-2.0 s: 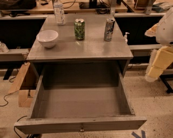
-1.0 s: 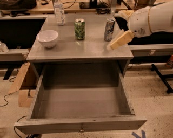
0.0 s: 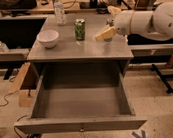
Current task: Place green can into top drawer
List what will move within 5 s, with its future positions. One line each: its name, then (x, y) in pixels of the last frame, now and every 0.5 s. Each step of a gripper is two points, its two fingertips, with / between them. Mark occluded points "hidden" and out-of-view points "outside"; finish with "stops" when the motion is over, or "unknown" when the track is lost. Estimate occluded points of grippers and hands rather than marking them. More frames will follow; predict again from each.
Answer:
green can: (79, 29) (79, 29) (79, 29) (79, 29) (79, 29) (79, 29) (78, 30) (78, 27) (77, 25) (75, 31) (74, 37)
robot gripper with yellow fingers: (95, 39)/(109, 8) (87, 32)/(104, 8) (79, 26)/(100, 8) (74, 27)/(96, 12) (70, 28)/(92, 15) (70, 28)/(87, 19) (71, 25)/(81, 19) (70, 22)/(79, 16) (69, 20)/(78, 13) (67, 27)/(76, 18) (65, 34)/(74, 22)

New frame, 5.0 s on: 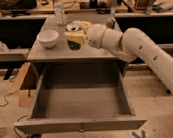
green can: (74, 37) (71, 45) (68, 53) (65, 59) (68, 65) (68, 77) (64, 85) (59, 93) (57, 101) (56, 102) (56, 102)
robot gripper with yellow fingers: (65, 34)/(74, 22) (63, 43)/(69, 31) (60, 52)/(65, 40) (58, 59)/(62, 46) (61, 65)/(64, 54) (61, 77)/(64, 65) (58, 87)/(59, 75) (54, 95)/(54, 83) (51, 104)/(52, 91) (50, 105)/(51, 93) (50, 107)/(52, 91)

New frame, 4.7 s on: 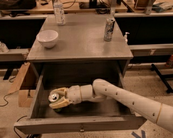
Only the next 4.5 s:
robot gripper with yellow fingers: (50, 105)/(51, 93) (50, 108)/(52, 90) (51, 111)/(54, 87) (56, 116)/(58, 83) (59, 117)/(61, 80) (70, 111)/(74, 72) (82, 99)/(90, 59) (84, 99)/(92, 60) (96, 89)/(106, 52) (114, 74)/(126, 40)

